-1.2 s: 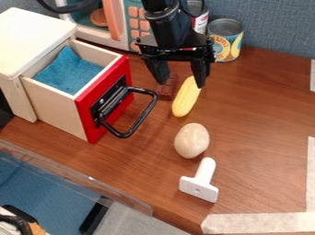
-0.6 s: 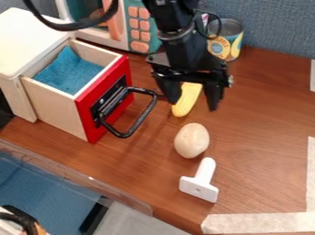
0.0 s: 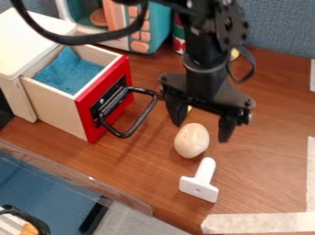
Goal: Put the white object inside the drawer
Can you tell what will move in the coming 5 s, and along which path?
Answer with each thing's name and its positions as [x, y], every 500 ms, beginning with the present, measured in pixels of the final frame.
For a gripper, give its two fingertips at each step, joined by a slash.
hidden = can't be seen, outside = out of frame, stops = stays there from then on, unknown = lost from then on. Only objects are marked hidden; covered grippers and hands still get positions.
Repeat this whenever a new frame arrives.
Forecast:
white T-shaped plastic piece: [200, 183] [200, 183] [200, 183] [200, 183] [200, 183] [197, 183] [198, 183] [184, 155] [157, 110] [129, 65] [108, 57]
black robot gripper: [178, 126]/[222, 142] [176, 142]/[221, 158] [177, 152]/[221, 168] [177, 162]/[221, 177] [177, 172]/[221, 187] [182, 177]/[214, 187] [189, 177]/[210, 183] [175, 149]/[195, 153] [147, 105]/[167, 106] [120, 61]/[139, 58] [98, 53]/[117, 50]

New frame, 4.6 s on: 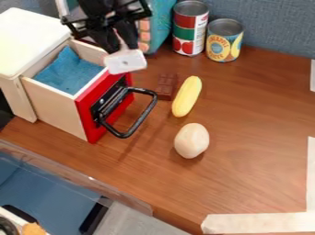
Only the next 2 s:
white T-shaped plastic piece: [124, 56] [104, 57] [84, 59] [71, 62] [67, 65]
black robot gripper: [114, 52]/[133, 49] [94, 54]/[113, 50] [74, 55]/[92, 51] [62, 58]/[80, 55] [58, 61]/[76, 59]

